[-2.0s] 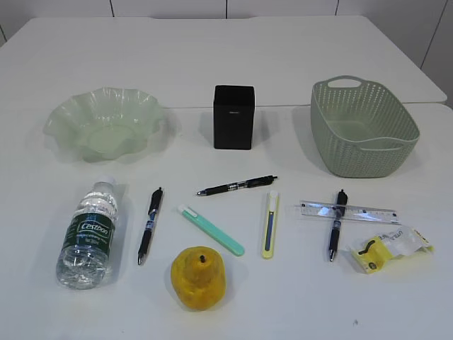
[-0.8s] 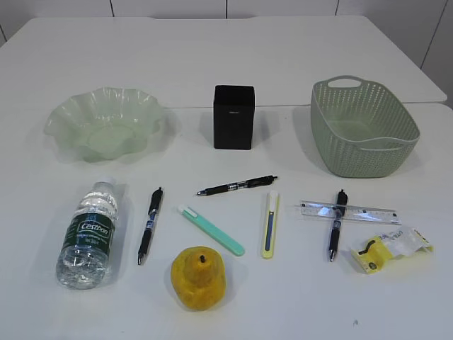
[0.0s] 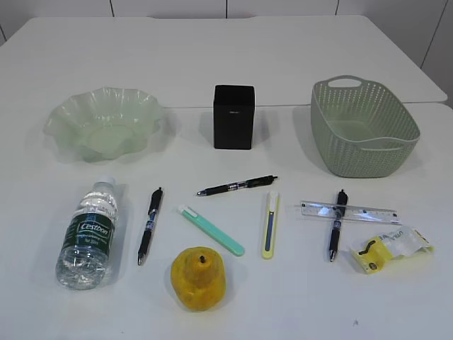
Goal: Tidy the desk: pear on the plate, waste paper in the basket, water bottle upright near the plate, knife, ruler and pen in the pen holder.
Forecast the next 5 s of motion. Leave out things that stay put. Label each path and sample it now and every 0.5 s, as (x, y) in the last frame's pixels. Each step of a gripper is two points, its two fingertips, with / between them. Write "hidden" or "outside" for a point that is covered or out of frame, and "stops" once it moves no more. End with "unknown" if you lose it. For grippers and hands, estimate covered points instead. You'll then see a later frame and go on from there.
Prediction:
robot's left gripper: outside outside outside outside (54, 157)/(86, 171) (120, 178)/(151, 194) (171, 218)/(200, 246) (189, 235)/(216, 271) (195, 237)/(220, 275) (191, 242)/(216, 280) (190, 257)/(211, 292)

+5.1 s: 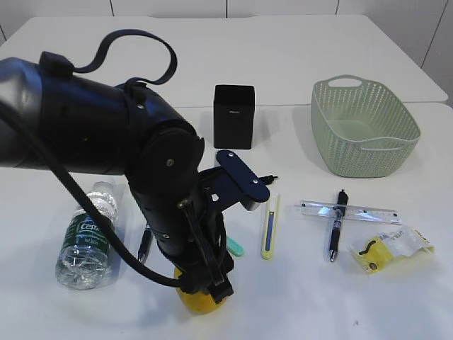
yellow pear: (201, 281) (205, 275) (206, 245) (184, 183) (126, 123) (94, 93) (111, 108) (101, 122) stops
robot's left gripper: (191, 258)/(211, 289) (197, 260)/(209, 279) (193, 237)/(205, 256) (183, 163)/(196, 179) (106, 112)/(123, 120) (81, 73)/(98, 76) (107, 98)/(122, 100) (86, 116)/(102, 117) (79, 111)/(107, 112) (44, 55)/(80, 56) (5, 30)/(44, 31)

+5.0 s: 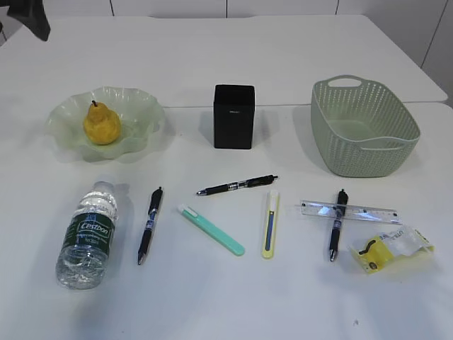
robot's left gripper: (5, 30)/(44, 31) outside outside outside outside outside outside outside outside stops
robot's right gripper: outside outside outside (424, 170)/outside (408, 172)/outside (402, 157)/(443, 182) (398, 187)/(434, 216) (368, 204)/(401, 233) (365, 223)/(396, 254) (369, 223)/(400, 254) (370, 231)/(401, 260)

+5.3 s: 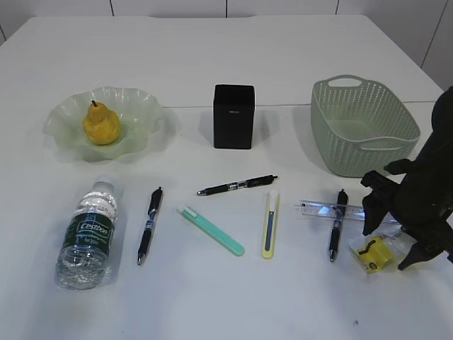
yellow and white waste paper: (391, 249) (389, 251) (387, 253) (386, 245) (384, 154) (377, 87) (372, 87) (366, 111) (357, 122) (352, 129) (352, 129)
robot's right gripper: (369, 235)/(400, 265) (368, 238)/(397, 266) (378, 250)/(390, 262) (383, 249)/(393, 258) (381, 169)/(390, 176) (374, 67)/(383, 73) (374, 88)/(384, 91) (362, 101)/(390, 108) (359, 80)/(392, 84) (355, 70)/(389, 74) (364, 117)/(403, 114)

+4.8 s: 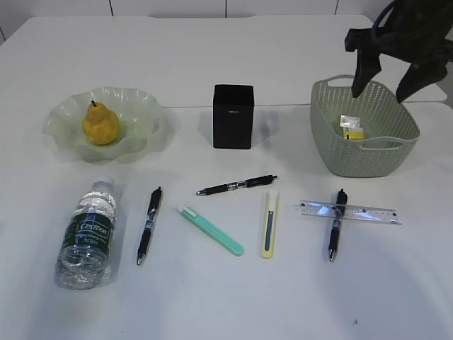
clear water bottle with green label: (88, 234) (88, 234) (88, 234) (88, 234) (88, 234) (88, 234) (89, 234) (89, 234) (87, 231) (85, 225) (79, 217)
robot's left gripper: outside outside outside/(33, 165) (66, 174)/(107, 172) (54, 194)/(100, 192) (69, 207)/(113, 206) (75, 215)/(117, 214) (78, 217)/(118, 217) (84, 217)/(112, 216) (81, 211)/(108, 212) (82, 193)/(108, 196)
robot's right gripper: (361, 94)/(398, 99) (360, 152)/(399, 144) (381, 184)/(420, 173) (392, 187)/(430, 174) stops

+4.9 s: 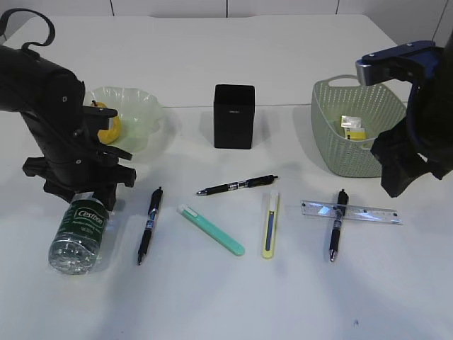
clear water bottle with green label: (83, 221) (66, 205) (50, 189) (50, 159) (70, 131) (83, 134) (89, 150) (99, 164) (110, 163) (115, 158) (115, 154)
robot's left gripper: (81, 201)/(108, 204) (67, 179)/(94, 182) (31, 173)/(58, 175) (45, 144)/(70, 150) (54, 107)/(78, 112) (82, 123)/(103, 128) (83, 128)/(103, 132) (92, 147)/(113, 153) (107, 152)/(126, 159) (112, 152)/(130, 158) (108, 148)/(127, 158)
robot's right gripper: (392, 187)/(429, 172) (392, 187)/(429, 172) (392, 187)/(429, 172) (392, 186)/(430, 173) (391, 185)/(431, 173) (391, 185)/(431, 174) (391, 185)/(431, 174) (391, 185)/(431, 174) (395, 184)/(435, 172) (398, 183)/(438, 170) (399, 183)/(439, 170)

